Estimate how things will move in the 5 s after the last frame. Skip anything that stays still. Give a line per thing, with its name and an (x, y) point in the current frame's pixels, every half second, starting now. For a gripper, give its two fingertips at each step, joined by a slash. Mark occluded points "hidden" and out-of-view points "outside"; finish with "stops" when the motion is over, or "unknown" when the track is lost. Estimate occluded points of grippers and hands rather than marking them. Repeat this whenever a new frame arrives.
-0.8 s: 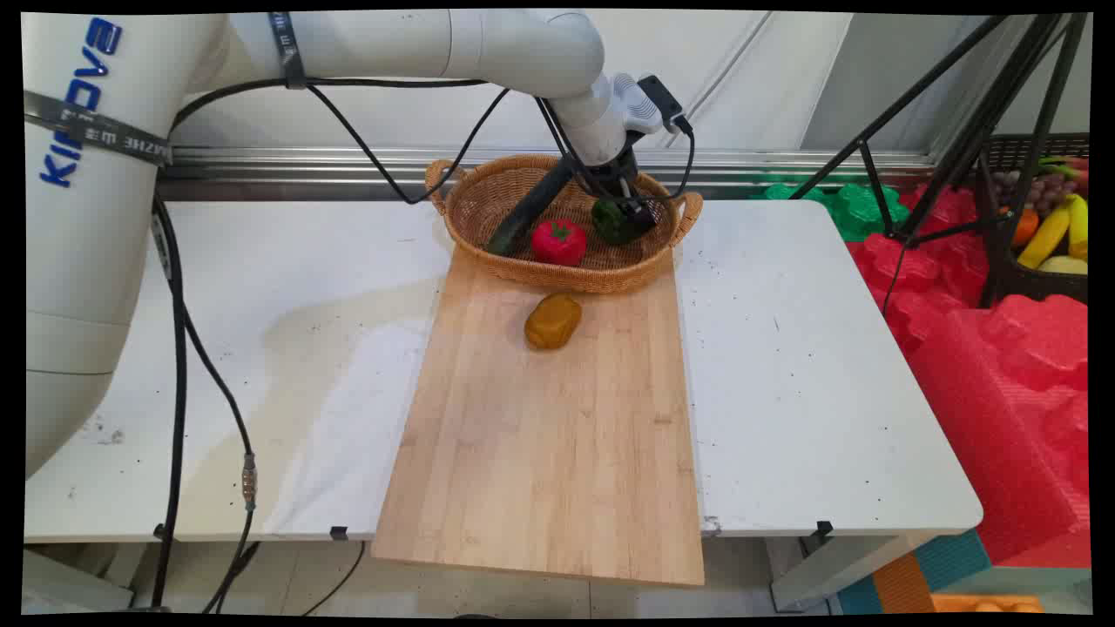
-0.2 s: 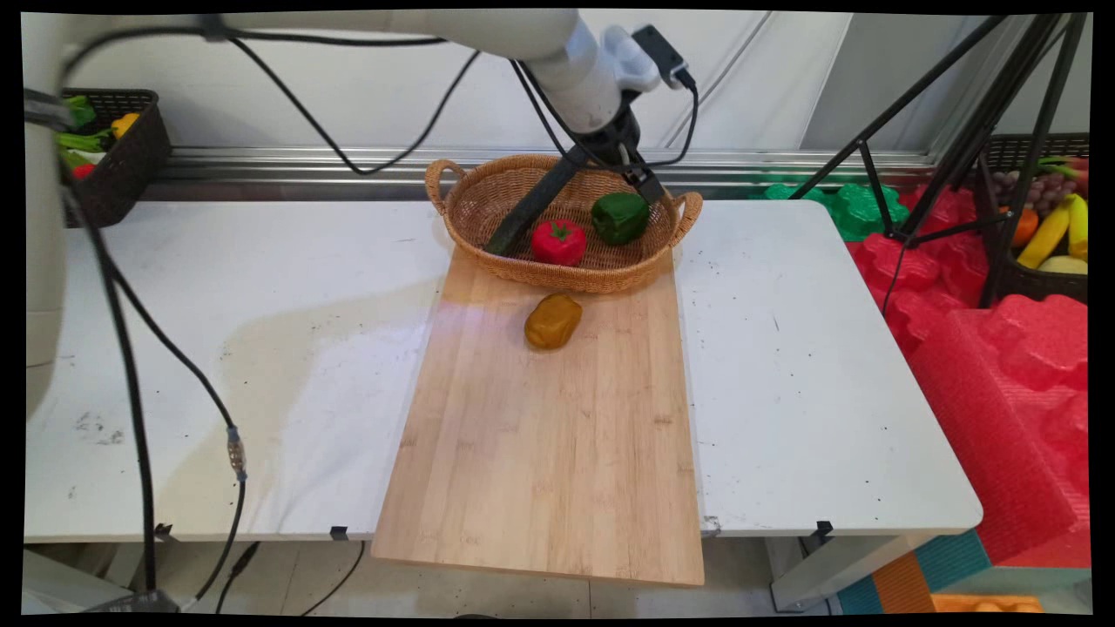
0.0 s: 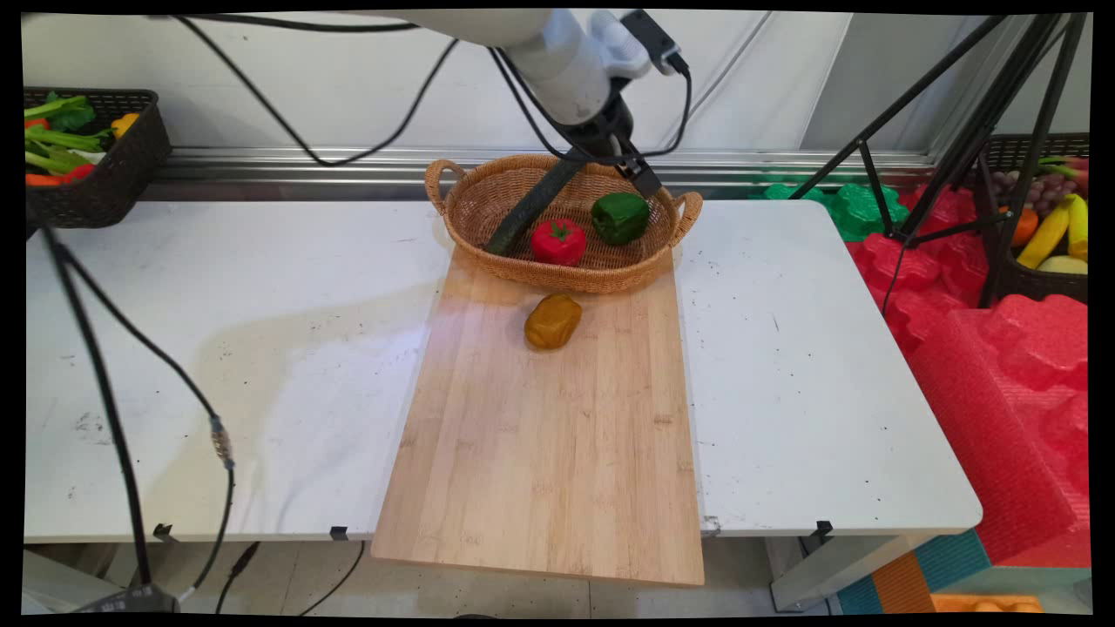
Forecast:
yellow-brown potato: (552, 320) (552, 320) (552, 320) (552, 320) (552, 320) (552, 320) (546, 310) (545, 275) (564, 213) (602, 190) (615, 216)
black robot gripper: (653, 192)/(618, 162) (611, 205)/(584, 172) (560, 252)/(540, 215) (547, 298)/(532, 258) (557, 330)/(541, 289) (569, 345)/(548, 303) (554, 339)/(538, 300) (542, 305)/(530, 268) (565, 240)/(550, 207) (606, 216)/(588, 183) (624, 241)/(605, 208)

